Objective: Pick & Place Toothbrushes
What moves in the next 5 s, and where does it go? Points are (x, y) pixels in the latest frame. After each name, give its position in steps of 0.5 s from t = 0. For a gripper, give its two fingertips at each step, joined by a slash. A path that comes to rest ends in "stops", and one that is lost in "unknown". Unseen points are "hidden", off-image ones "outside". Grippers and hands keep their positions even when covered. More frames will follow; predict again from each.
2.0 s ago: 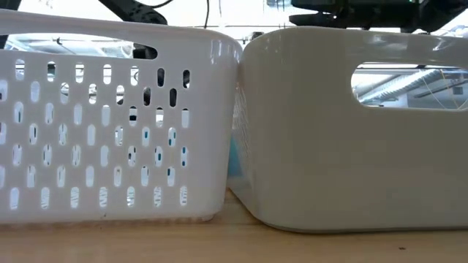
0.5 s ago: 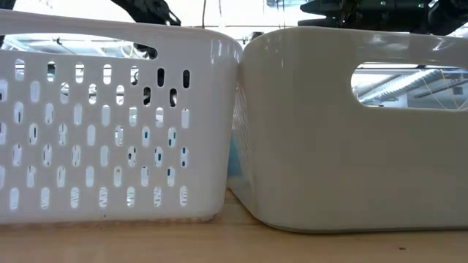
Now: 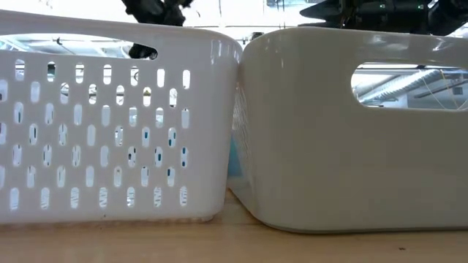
left gripper: (139, 64)/(162, 64) (148, 60)/(167, 57) (144, 61)/(154, 53) (143, 61)/(150, 53) (144, 61)/(150, 53) (144, 61)/(150, 53) (145, 61)/(151, 53) stops
right gripper: (299, 12)/(297, 26) (298, 26)/(300, 38) (313, 61)/(340, 74) (322, 89)/(363, 93) (323, 112)/(365, 112) (317, 129)/(353, 129) (316, 140)/(347, 140) (319, 147)/(348, 147) (326, 149)/(350, 149) (333, 145)/(353, 145) (336, 142)/(356, 142)

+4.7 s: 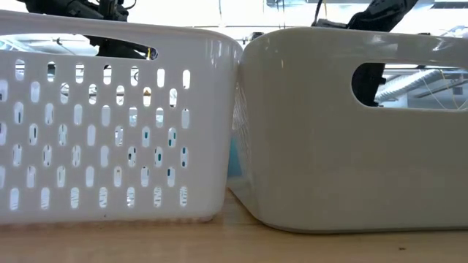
packaged toothbrush: hidden hidden hidden hidden hidden hidden (275, 15) (254, 15) (242, 9) (239, 11) (237, 15)
left gripper: (146, 60)/(151, 52) (148, 57)/(153, 51) (150, 56)/(154, 50) (150, 56)/(154, 50) (150, 53)/(155, 49) (160, 37)/(164, 40) (176, 14)/(177, 26) (206, 18)/(192, 26) (234, 22)/(217, 29) (240, 20)/(242, 6) (240, 15)/(250, 7)
right gripper: (336, 142)/(355, 142) (336, 142)/(357, 142) (336, 147)/(353, 147) (340, 145)/(350, 145) (338, 114)/(346, 116) (310, 61)/(317, 66) (268, 4)/(274, 12) (249, 7)/(258, 15) (238, 1)/(246, 9) (234, 1)/(242, 9) (230, 0)/(241, 12)

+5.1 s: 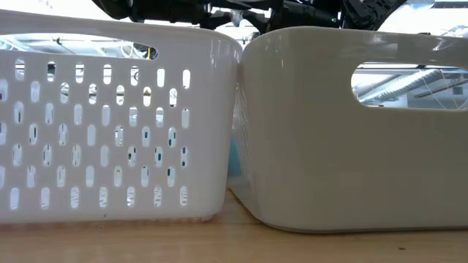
packaged toothbrush: (236, 15) hidden hidden (143, 53) (146, 73) (152, 102) (153, 110) hidden hidden hidden hidden
left gripper: (240, 15)/(250, 9) (198, 32)/(206, 28) (161, 49)/(167, 46) (149, 60)/(156, 58) (149, 80)/(157, 79) (150, 104)/(159, 103) (150, 112)/(161, 111) (145, 103)/(162, 101) (138, 89)/(163, 87) (134, 67)/(160, 63) (124, 56)/(148, 50)
right gripper: (229, 0)/(241, 13) (235, 13)/(239, 27) (244, 24)/(241, 39) (263, 27)/(264, 42) (284, 28)/(285, 42) (292, 28)/(294, 42) (292, 27)/(294, 42) (293, 27)/(294, 42) (294, 27)/(295, 42) (294, 27)/(296, 42) (300, 29)/(302, 44)

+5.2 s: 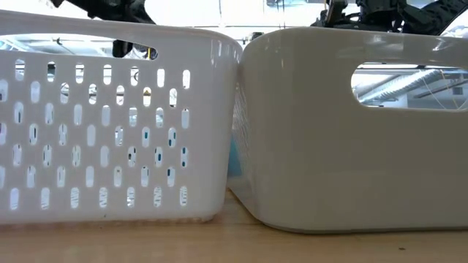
left gripper: (118, 57)/(143, 50) (95, 57)/(107, 53) (97, 55)/(103, 53) (121, 51)/(117, 53) (131, 49)/(123, 53) stops
right gripper: (303, 31)/(306, 45) (318, 38)/(322, 51) (318, 49)/(331, 60) (313, 66)/(342, 75) (309, 95)/(344, 102) (303, 125)/(335, 128) (300, 140)/(328, 140) (300, 147)/(325, 147) (302, 149)/(321, 149) (305, 150)/(317, 150) (306, 150)/(315, 150)

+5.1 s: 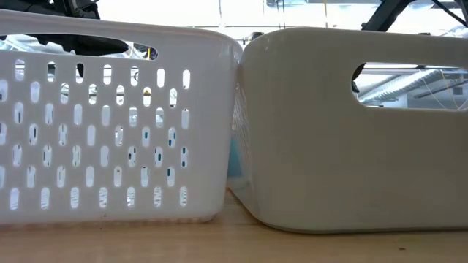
packaged toothbrush: hidden hidden hidden hidden hidden (233, 28) (209, 15) (198, 15) (199, 18) (200, 20) (199, 24)
left gripper: (129, 48)/(121, 53) (129, 48)/(121, 53) (130, 49)/(122, 53) (135, 42)/(128, 51) (158, 12)/(155, 47) (181, 3)/(173, 51) (192, 1)/(185, 45) (210, 3)/(203, 35) (210, 17)/(207, 29) stops
right gripper: (306, 150)/(315, 150) (306, 150)/(315, 150) (301, 123)/(309, 125) (291, 94)/(297, 98) (262, 51)/(266, 57) (233, 24)/(238, 30) (207, 10)/(215, 16) (193, 8)/(203, 14) (192, 10)/(202, 16) (196, 9)/(203, 21) (199, 9)/(203, 26)

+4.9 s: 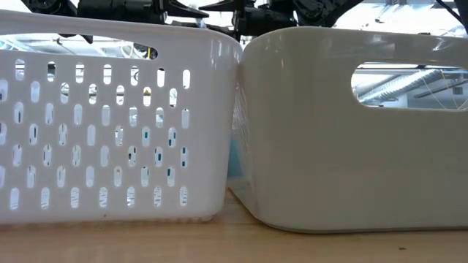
packaged toothbrush: (200, 22) hidden (129, 53) (136, 63) (147, 81) (151, 100) (152, 107) (152, 114) hidden hidden hidden
left gripper: (210, 15)/(207, 28) (182, 44)/(179, 51) (145, 58)/(150, 59) (139, 68)/(147, 67) (148, 86)/(156, 84) (150, 103)/(159, 102) (145, 109)/(165, 107) (137, 117)/(171, 113) (128, 94)/(157, 91) (133, 67)/(160, 68) (126, 60)/(156, 58)
right gripper: (198, 8)/(203, 25) (216, 15)/(217, 30) (249, 21)/(250, 37) (269, 21)/(271, 38) (275, 17)/(277, 35) (276, 15)/(278, 34) (276, 15)/(278, 34) (276, 15)/(278, 34) (275, 17)/(277, 34) (275, 19)/(277, 36) (273, 23)/(276, 39)

